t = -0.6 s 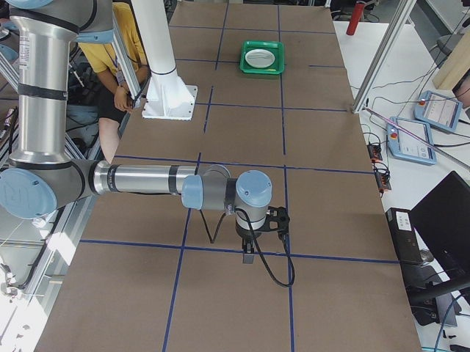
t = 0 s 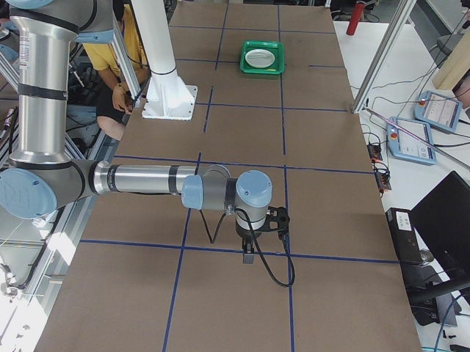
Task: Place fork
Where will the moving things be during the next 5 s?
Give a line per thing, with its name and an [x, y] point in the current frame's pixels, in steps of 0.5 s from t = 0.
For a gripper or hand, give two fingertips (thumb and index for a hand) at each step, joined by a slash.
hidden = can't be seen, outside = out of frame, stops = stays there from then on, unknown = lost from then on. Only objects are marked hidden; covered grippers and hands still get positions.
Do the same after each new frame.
white plastic fork: [260, 57] [260, 57] [260, 57] [260, 57] [260, 57] [260, 57] [260, 57] [262, 54] [266, 47] [268, 41] [267, 42]
right gripper: outside outside outside [265, 40]/[265, 37] [264, 52]/[264, 50] [263, 55]/[263, 52] [261, 57]/[261, 55] [262, 55]/[262, 54] [266, 48]/[266, 46] [268, 42]/[268, 41] [267, 43]/[267, 41]
hand on the right: [128, 99]/[128, 109] [128, 99]/[128, 109] [128, 99]/[128, 109] [128, 99]/[128, 108] [128, 98]/[128, 108] [128, 98]/[127, 108] [128, 98]/[127, 108] [127, 98]/[126, 107] [125, 96]/[124, 106] [117, 95]/[116, 107] [110, 92]/[109, 105]

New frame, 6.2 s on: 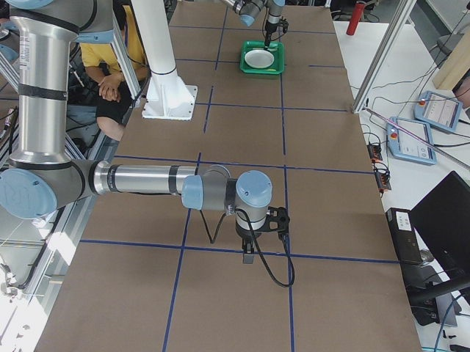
right gripper: [266, 50]/[266, 48] [273, 31]/[273, 29] [278, 18]/[278, 16] outside outside outside outside outside outside outside outside
hand on the left: [117, 93]/[117, 100] [116, 90]/[117, 97] [115, 88]/[116, 94] [114, 88]/[116, 94] [114, 87]/[115, 94] [112, 87]/[112, 94] [110, 87]/[109, 95] [111, 86]/[109, 94] [117, 85]/[115, 91] [121, 85]/[120, 91] [123, 86]/[121, 92]
hand on the right: [102, 84]/[100, 95] [100, 80]/[99, 91] [98, 78]/[98, 89] [97, 77]/[97, 88] [96, 76]/[96, 87] [99, 79]/[96, 88] [102, 82]/[97, 90] [103, 84]/[96, 91] [102, 84]/[95, 90] [103, 88]/[97, 96] [105, 93]/[99, 105]

